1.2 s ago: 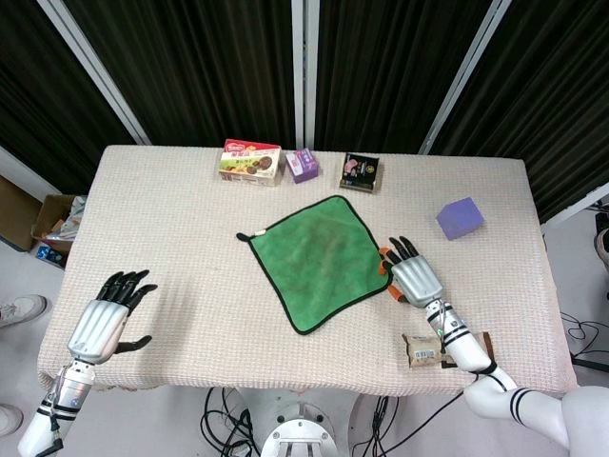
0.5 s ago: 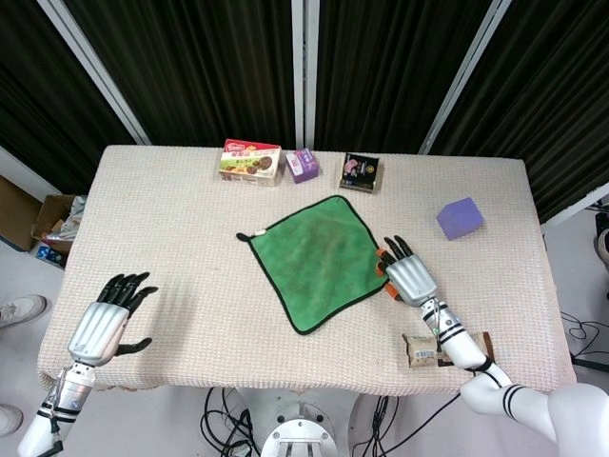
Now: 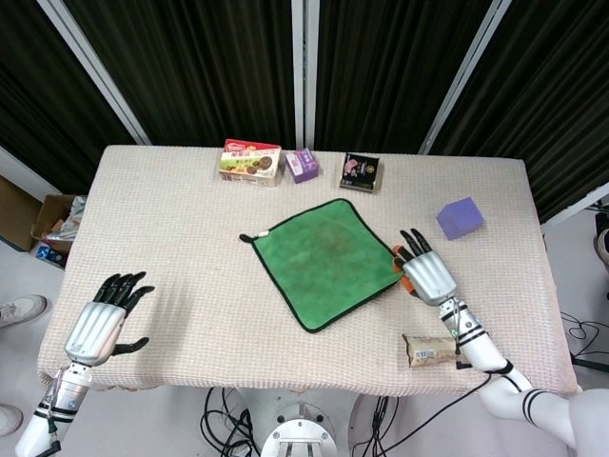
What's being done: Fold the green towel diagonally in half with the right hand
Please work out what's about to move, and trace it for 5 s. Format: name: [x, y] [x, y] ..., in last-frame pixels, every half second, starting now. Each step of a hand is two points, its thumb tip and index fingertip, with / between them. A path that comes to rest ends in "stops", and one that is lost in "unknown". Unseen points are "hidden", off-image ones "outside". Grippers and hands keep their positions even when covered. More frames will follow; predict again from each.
green towel with grey back: [326, 264] [338, 268] [323, 263] [317, 261] [316, 261] [316, 261] [316, 261] [316, 260] [319, 256] [317, 261] [314, 271]
left robot hand: [148, 339]/[154, 288] [148, 339]/[154, 288] [141, 339]/[146, 288] [136, 341]/[138, 289] [133, 341]/[135, 289] [131, 341]/[132, 289] [127, 342]/[127, 290] [122, 343]/[121, 291] [120, 345]/[118, 293] [123, 344]/[121, 291] [124, 344]/[123, 292]
right robot hand: [401, 276]/[395, 249] [399, 267]/[392, 242] [313, 242]/[308, 232] [285, 240]/[278, 229] [295, 227]/[275, 197] [341, 203]/[331, 188] [349, 199]/[345, 187] [346, 196]/[343, 183] [344, 191]/[340, 180] [321, 212]/[316, 205] [312, 274]/[304, 262]

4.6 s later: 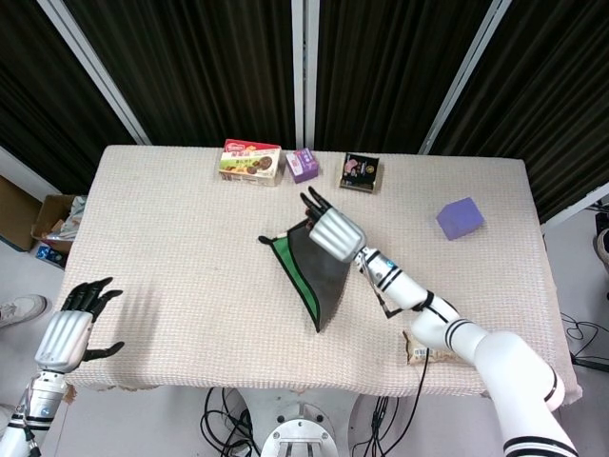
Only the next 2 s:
green towel with grey back: [315, 266] [313, 273] [313, 280] stops
right robot hand: [311, 229]/[306, 222] [312, 290]/[304, 277] [313, 315]/[304, 302] [313, 326]/[285, 310] [405, 287]/[378, 243]

